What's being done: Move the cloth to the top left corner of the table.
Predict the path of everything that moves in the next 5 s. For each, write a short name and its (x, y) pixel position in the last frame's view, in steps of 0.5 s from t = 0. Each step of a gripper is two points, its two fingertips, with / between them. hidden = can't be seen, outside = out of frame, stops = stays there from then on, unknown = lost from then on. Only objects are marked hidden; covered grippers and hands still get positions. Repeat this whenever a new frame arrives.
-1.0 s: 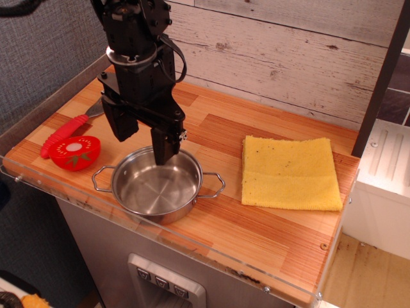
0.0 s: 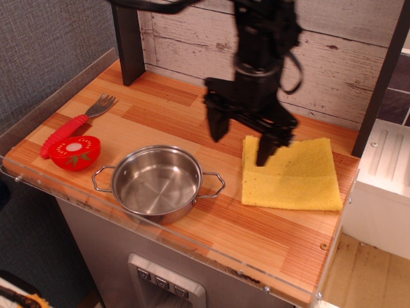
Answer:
yellow cloth: (290, 174) (290, 174) (290, 174) (290, 173) (288, 172) (276, 162) (259, 150) (217, 128) (180, 114) (170, 112) (143, 116)
black robot gripper: (218, 139)/(261, 164) (262, 150)/(305, 174) (264, 166)/(304, 188) (265, 166)/(304, 189) (265, 165)/(302, 189) (253, 154)/(289, 178) (239, 140)/(270, 165) (198, 120)/(226, 140) (163, 106)/(188, 123) (154, 103)/(176, 121) (126, 107)/(150, 119)

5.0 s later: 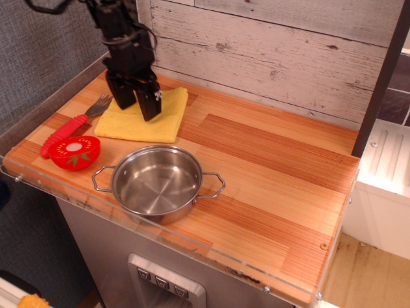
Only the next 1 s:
black robot gripper: (126, 107)/(150, 119) (122, 95)/(150, 109) (121, 98)/(153, 116)

